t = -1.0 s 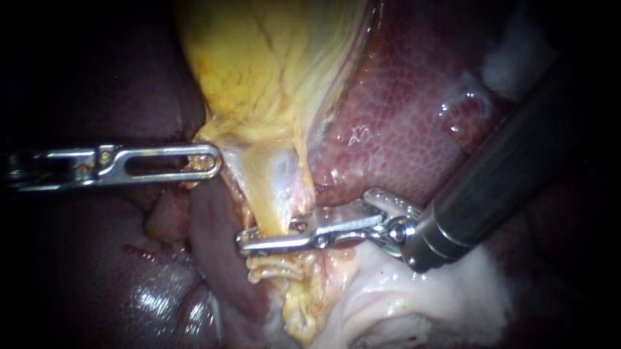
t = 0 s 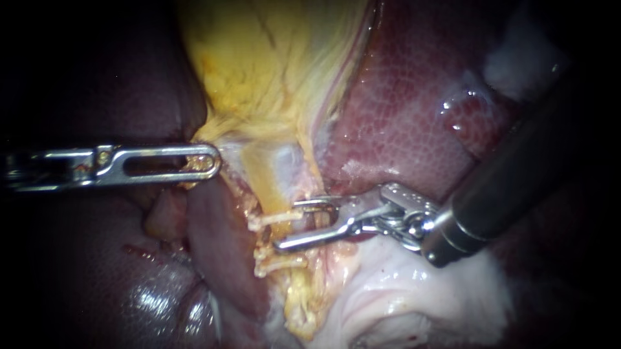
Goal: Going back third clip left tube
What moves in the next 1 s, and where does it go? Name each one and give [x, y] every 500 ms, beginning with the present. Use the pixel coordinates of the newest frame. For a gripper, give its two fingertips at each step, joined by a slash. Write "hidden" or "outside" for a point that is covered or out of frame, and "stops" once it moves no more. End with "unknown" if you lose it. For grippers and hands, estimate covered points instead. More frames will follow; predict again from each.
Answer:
white surgical clip: [276, 219] [274, 224] [285, 229]
left gripper: [220, 160]/[214, 169] [219, 160]/[213, 169] [247, 175]/[242, 183]
right gripper: [276, 245]/[293, 205] [357, 236]/[343, 186] [376, 232]/[366, 179]

